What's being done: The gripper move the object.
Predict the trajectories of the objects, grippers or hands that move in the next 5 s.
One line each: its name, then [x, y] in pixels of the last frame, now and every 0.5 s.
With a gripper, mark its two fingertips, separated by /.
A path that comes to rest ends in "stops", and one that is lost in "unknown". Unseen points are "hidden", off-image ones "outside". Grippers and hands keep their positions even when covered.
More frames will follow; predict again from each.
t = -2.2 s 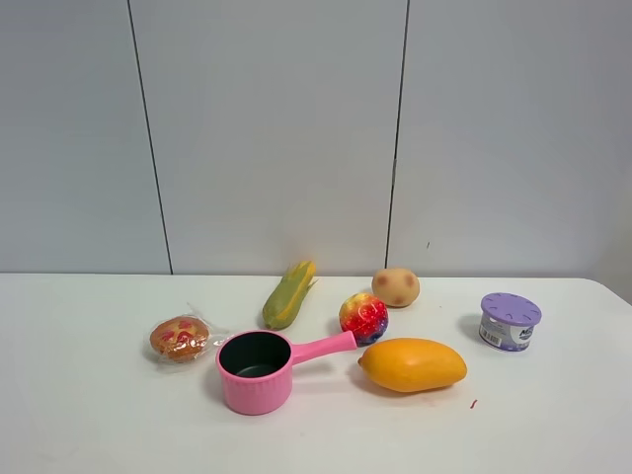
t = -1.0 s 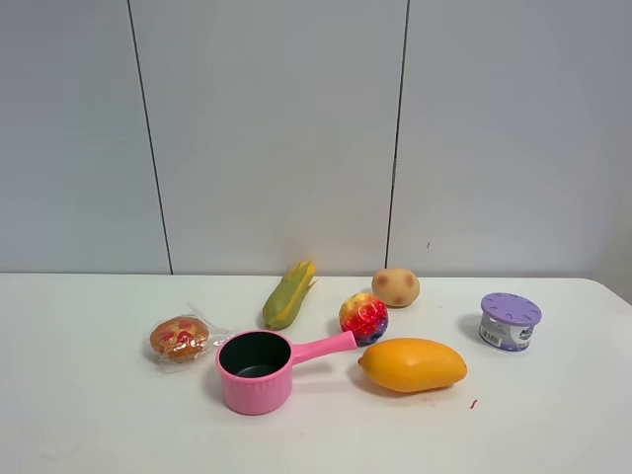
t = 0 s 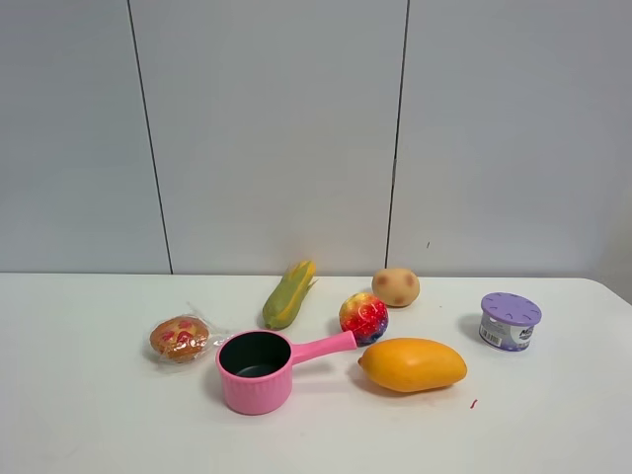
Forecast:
black robot gripper: outside outside [179, 79]/[258, 77] [315, 146]/[386, 152] [353, 177]/[409, 189] [364, 213]/[411, 226] [371, 259]/[413, 272] [375, 282]/[415, 294] [376, 287]/[415, 300] [378, 291]/[416, 304] [381, 292]/[416, 307]

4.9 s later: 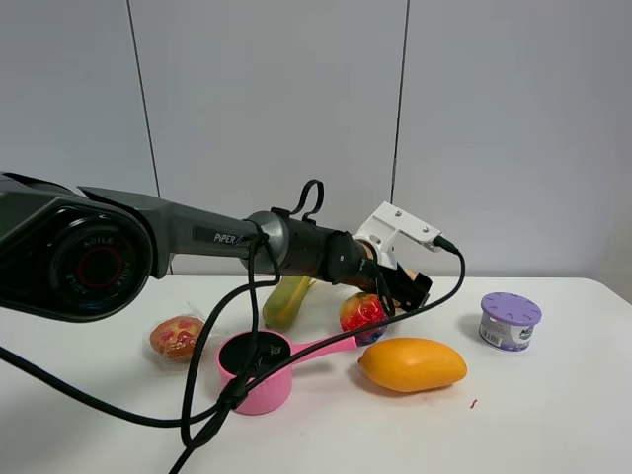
tan potato with brown spots: [396, 287] [398, 286] [400, 284] [402, 283] [403, 240] [397, 157] [339, 118] [246, 210] [243, 263] [240, 315] [242, 335]
black robot gripper: [379, 292]/[417, 306] [385, 292]/[416, 307] [390, 293]/[417, 307] [394, 293]/[418, 307] [398, 243]/[414, 253] [391, 143]/[399, 148] [325, 94]/[343, 105] [235, 183]/[252, 199] [236, 247]/[251, 264] [237, 311]/[250, 330] [240, 336]/[252, 357]

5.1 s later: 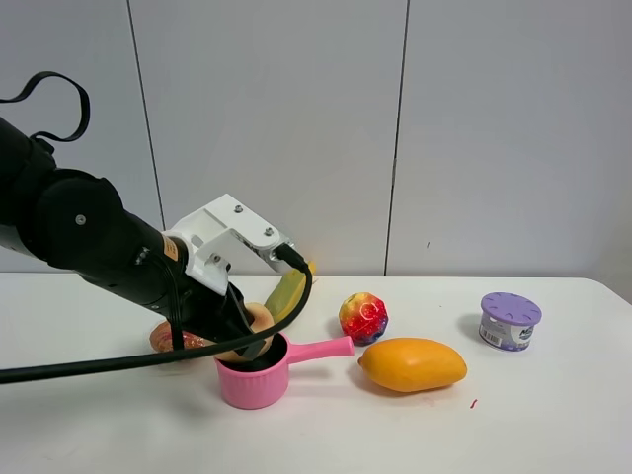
tan potato with brown spots: [244, 334] [258, 340] [257, 358] stops
black robot gripper: [241, 335]/[253, 356] [252, 342]/[266, 367] [253, 337]/[268, 370] [231, 286]/[246, 316] [136, 196]/[153, 215] [20, 152]/[36, 170] outside outside outside outside outside

